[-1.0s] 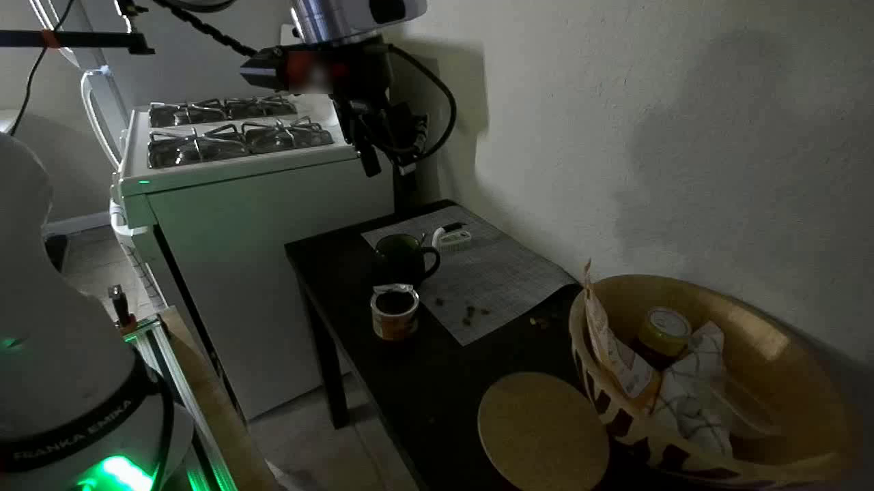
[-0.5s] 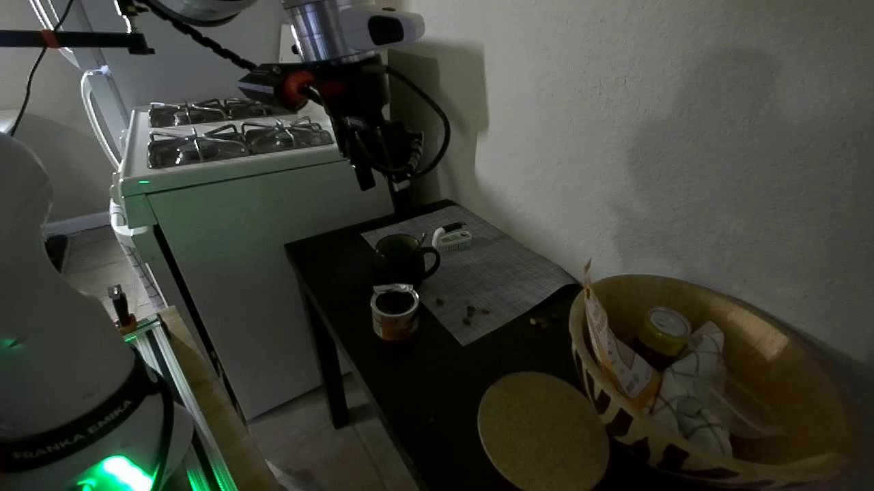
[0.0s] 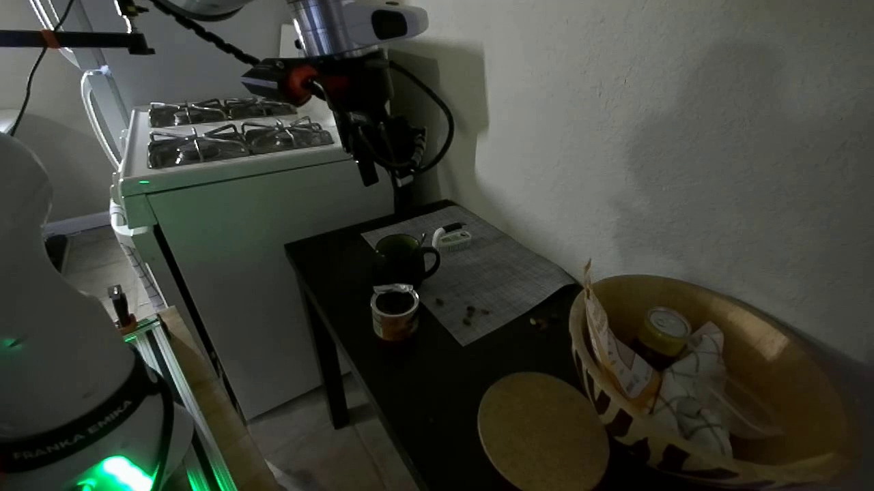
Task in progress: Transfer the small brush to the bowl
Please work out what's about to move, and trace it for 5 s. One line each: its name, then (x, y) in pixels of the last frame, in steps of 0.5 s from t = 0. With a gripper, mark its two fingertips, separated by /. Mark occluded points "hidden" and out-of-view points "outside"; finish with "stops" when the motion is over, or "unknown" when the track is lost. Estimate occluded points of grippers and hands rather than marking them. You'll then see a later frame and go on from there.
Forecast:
gripper: (407, 202)/(374, 186) (415, 211)/(384, 191) (442, 202)/(425, 179) (460, 208)/(451, 187) (448, 216)/(438, 200) (443, 227)/(431, 215) (446, 229)/(432, 217) (448, 225)/(433, 213) (446, 237)/(432, 225) (449, 242)/(441, 235) (447, 231)/(446, 230)

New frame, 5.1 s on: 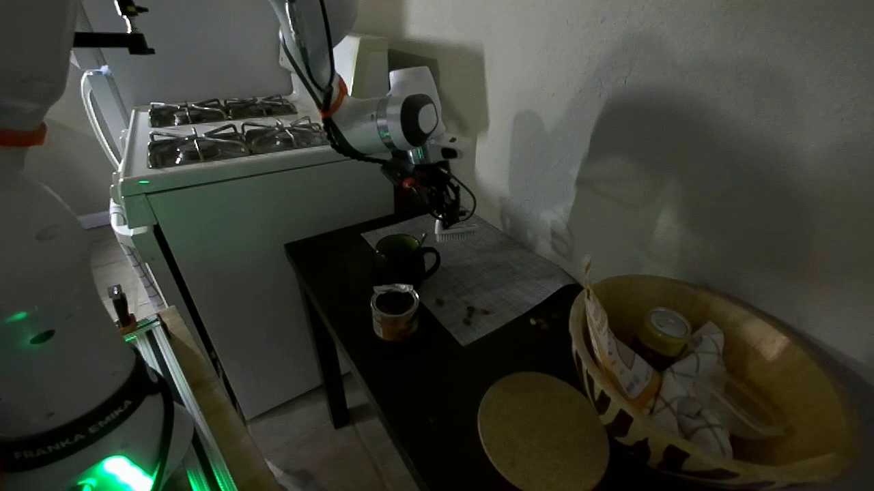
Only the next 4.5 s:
small white scrub brush: (456, 225) (530, 218) (604, 211) (670, 258) (706, 351) (742, 374) (772, 368) (747, 402) (735, 404) (735, 405)
gripper: (449, 229)/(447, 228) (481, 219)/(481, 218) (572, 212)/(571, 209) (652, 244)/(653, 240) (677, 335)/(680, 330) (713, 354)/(716, 349) (752, 352)/(753, 346) (763, 356)/(763, 340) (788, 334)/(778, 286) (657, 258)/(635, 212)

